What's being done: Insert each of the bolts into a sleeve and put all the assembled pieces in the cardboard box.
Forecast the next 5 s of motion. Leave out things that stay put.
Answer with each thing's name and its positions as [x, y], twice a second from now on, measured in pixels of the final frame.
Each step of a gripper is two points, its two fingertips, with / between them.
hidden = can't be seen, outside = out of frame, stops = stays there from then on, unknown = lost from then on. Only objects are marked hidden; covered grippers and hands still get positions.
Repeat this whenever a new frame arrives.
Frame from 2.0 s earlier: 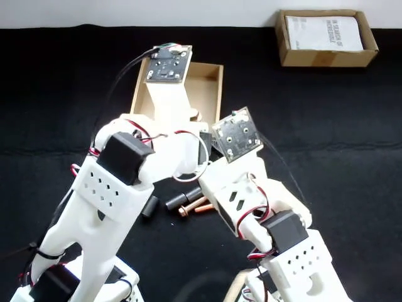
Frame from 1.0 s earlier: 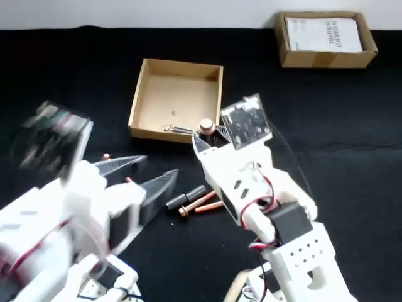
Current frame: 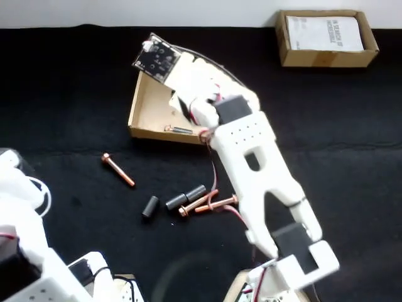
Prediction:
left gripper: [10, 150]/[16, 152] [3, 170]/[9, 171] [6, 176]/[12, 178] [4, 180]/[10, 181] [2, 182]/[8, 184] outside outside outside outside outside outside
right gripper: [182, 103]/[193, 94] [181, 115]/[188, 105] [182, 128]/[186, 116] [175, 130]/[179, 117] [166, 130]/[172, 115] [188, 188]/[189, 172] [195, 201]/[193, 186] [197, 202]/[193, 187] [197, 200]/[193, 188] [195, 197]/[191, 186] [190, 188]/[187, 177]

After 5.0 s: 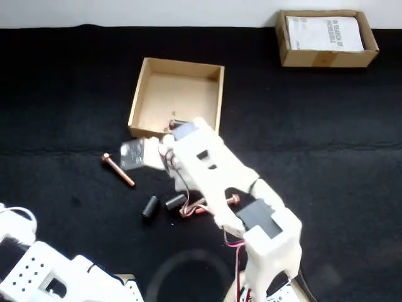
copper bolt: [199, 203] [199, 203] [199, 203] [199, 203] hidden hidden hidden [190, 174] stops
black sleeve: [176, 201] [176, 201] [176, 201] [176, 201] [175, 198] [173, 193] [167, 184] [147, 163] stops
left gripper: outside [36, 184]/[43, 185] [98, 169]/[110, 173] [152, 186]/[167, 196] [173, 196]/[191, 210] [179, 193]/[198, 206] [181, 184]/[201, 196] [166, 154]/[184, 161] [177, 149]/[197, 157] [174, 167]/[189, 176] [174, 170]/[183, 177]
right gripper: [190, 188]/[187, 177] [193, 157]/[194, 146] [231, 177]/[239, 167] [260, 204]/[270, 195] [270, 207]/[281, 198] [272, 204]/[282, 195] [273, 201]/[284, 192] [271, 199]/[281, 191] [269, 191]/[280, 182] [268, 184]/[279, 175] [268, 179]/[278, 170]

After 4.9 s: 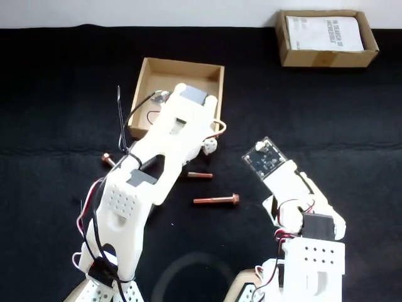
copper bolt: [190, 174] [190, 176] [185, 164] [179, 153] hidden hidden hidden hidden hidden [190, 90] [193, 93]
black sleeve: hidden hidden hidden [258, 153] [244, 151] [221, 149] [199, 147] [195, 142] [195, 139] stops
left gripper: [174, 169]/[185, 177] [175, 171]/[177, 179] [173, 156]/[178, 161] [171, 142]/[178, 144] [170, 125]/[178, 126] [169, 106]/[178, 107] [168, 87]/[178, 89] [179, 89]/[189, 91] [183, 88]/[192, 90] [185, 88]/[194, 90] [188, 91]/[197, 93]
right gripper: [268, 179]/[278, 171] [268, 178]/[278, 169] [260, 168]/[273, 161] [253, 157]/[268, 152] [236, 151]/[252, 147] [211, 148]/[229, 143] [187, 145]/[206, 138] [184, 141]/[202, 134] [184, 138]/[202, 131] stops

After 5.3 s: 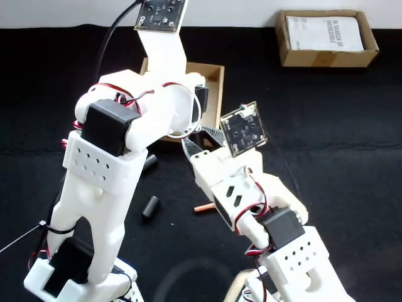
copper bolt: [195, 94] hidden hidden [206, 127] hidden hidden hidden hidden [204, 109] stops
black sleeve: [195, 137] [195, 137] [200, 134] [206, 130] [193, 120] hidden hidden hidden [204, 109] stops
left gripper: [190, 93]/[199, 94] [187, 108]/[196, 109] [181, 124]/[203, 135] [161, 139]/[193, 154] [113, 174]/[123, 178] [103, 197]/[108, 198] [102, 201]/[107, 201] [102, 201]/[107, 201] [37, 190]/[43, 190] [10, 196]/[16, 195] [7, 203]/[14, 202]
right gripper: [184, 137]/[202, 128] [185, 137]/[202, 128] [189, 132]/[207, 126] [194, 127]/[213, 122] [188, 121]/[201, 113] [195, 122]/[206, 114] [195, 116]/[207, 109] [181, 114]/[199, 103] [161, 143]/[165, 127] [151, 164]/[146, 148] [150, 170]/[143, 157]

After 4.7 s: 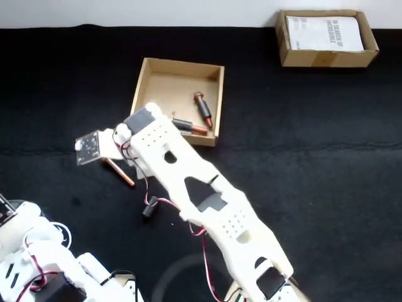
left gripper: [9, 202]/[15, 201] [6, 204]/[13, 203] [16, 203]/[23, 202] [45, 198]/[53, 197] [76, 189]/[86, 189] [116, 167]/[132, 172] [169, 186]/[175, 204] [190, 181]/[192, 197] [214, 198]/[216, 214] [220, 199]/[221, 214] [224, 196]/[226, 212]
right gripper: [150, 171]/[143, 156] [150, 169]/[144, 157] [170, 162]/[168, 153] [220, 148]/[228, 139] [260, 137]/[276, 128] outside outside outside outside outside outside

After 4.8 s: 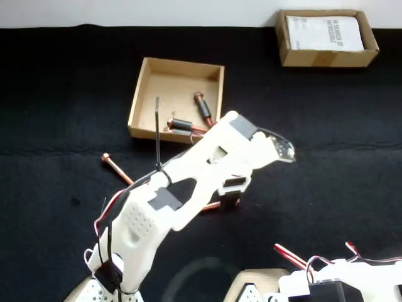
copper bolt: [217, 204] [217, 204] [214, 194] hidden hidden [197, 68] [185, 81] [173, 98] [188, 106] [194, 111] [193, 113]
black sleeve: hidden hidden hidden hidden [298, 131] [243, 117] [203, 124] [199, 148] [199, 147] stops
left gripper: [224, 196]/[226, 212] [224, 196]/[225, 213] [222, 189]/[223, 199] [238, 166]/[239, 174] [222, 117]/[227, 122] [200, 78]/[209, 81] [180, 79]/[190, 82] [167, 93]/[179, 97] [181, 98]/[196, 102] [187, 102]/[203, 105] [187, 103]/[202, 107]
right gripper: outside outside outside [384, 187]/[396, 191] [322, 150]/[335, 151] [234, 119]/[251, 115] [192, 126]/[210, 120] [186, 147]/[207, 142] [186, 147]/[206, 140] stops

